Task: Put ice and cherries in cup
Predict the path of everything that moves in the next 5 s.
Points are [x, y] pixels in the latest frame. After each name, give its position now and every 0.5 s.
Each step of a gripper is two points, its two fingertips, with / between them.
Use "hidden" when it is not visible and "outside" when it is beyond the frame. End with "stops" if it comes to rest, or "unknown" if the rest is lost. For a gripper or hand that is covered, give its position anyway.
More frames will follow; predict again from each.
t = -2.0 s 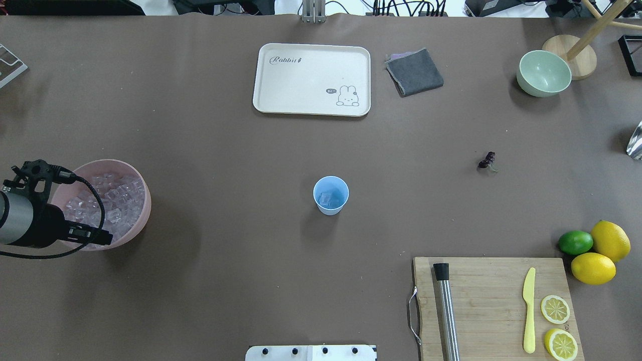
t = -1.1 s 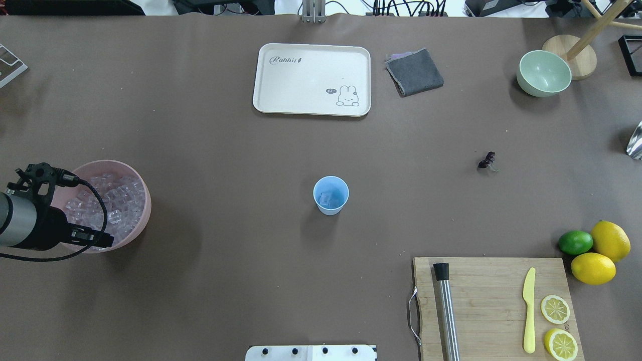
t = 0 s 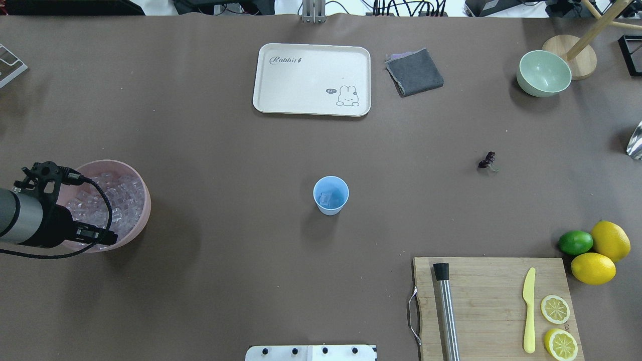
clear ice cube: [113, 236] [113, 236] [112, 236] [112, 237] [113, 237] [114, 239] [114, 240] [111, 238] [102, 226] [96, 192] [200, 152]
robot's left gripper: [98, 233]/[118, 238] [95, 233]/[116, 237] [91, 234]/[112, 238] [92, 236]/[114, 239] [88, 237]/[117, 238] [90, 239]/[120, 239] [103, 238]/[116, 239] [108, 237]/[118, 237] [95, 222]/[105, 222] [103, 172]/[112, 172] [211, 137]/[221, 135]

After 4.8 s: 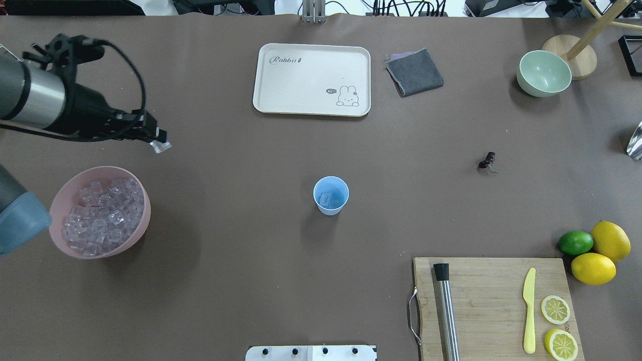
clear ice cube: [160, 145] [262, 161] [325, 181] [333, 192] [328, 197] stops
robot's left gripper: [160, 139]/[170, 138] [272, 157]/[282, 156] [317, 177]/[327, 177] [321, 185]/[332, 185] [313, 179]/[345, 177] [254, 136]/[298, 133] [176, 90]/[222, 90] [155, 79]/[202, 81] stops
robot's right gripper: outside outside outside outside outside [640, 121]/outside [549, 137]/[586, 131] [496, 157]/[529, 151] [474, 159]/[506, 152] [469, 160]/[501, 153] [473, 162]/[500, 157]

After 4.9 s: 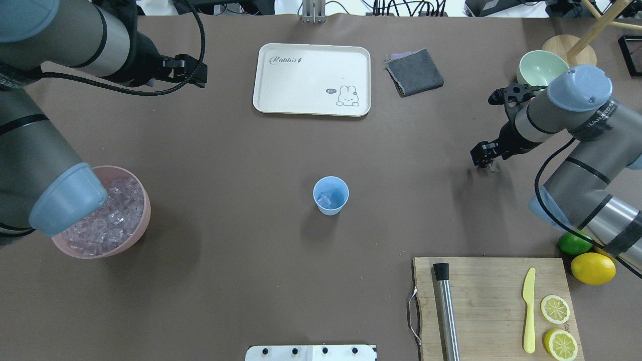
dark cherries: [488, 161] [488, 161] hidden hidden hidden hidden hidden hidden hidden [334, 196] [334, 196]
robot's left gripper: [155, 80]/[202, 82] [156, 81]/[203, 83] [157, 80]/[204, 82] [156, 80]/[203, 82] [155, 81]/[202, 83] [155, 82]/[202, 84] [156, 84]/[202, 86] [154, 87]/[200, 89] [152, 92]/[198, 93] [149, 89]/[196, 90] [112, 79]/[159, 80]
robot's right gripper: [473, 162]/[501, 156] [479, 162]/[494, 160] [481, 159]/[486, 158] [476, 144]/[480, 143] [411, 132]/[416, 132] [333, 159]/[339, 159] [323, 179]/[328, 179] [327, 190]/[332, 190] [325, 199]/[335, 198] [325, 177]/[358, 177] [383, 132]/[420, 138]

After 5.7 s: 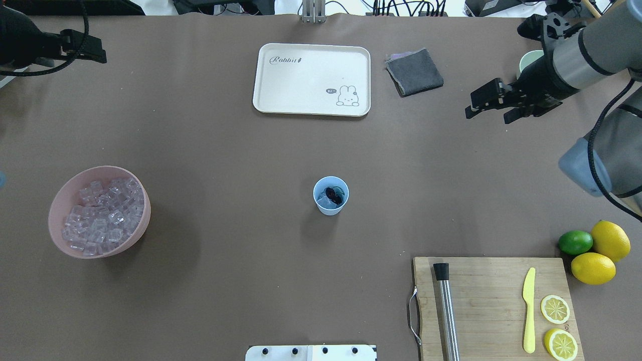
robot's left gripper: [50, 59]/[100, 57] outside outside outside outside outside outside outside outside outside outside
robot's right gripper: [467, 115]/[502, 120] [554, 122]/[591, 117] outside outside outside outside outside outside stops

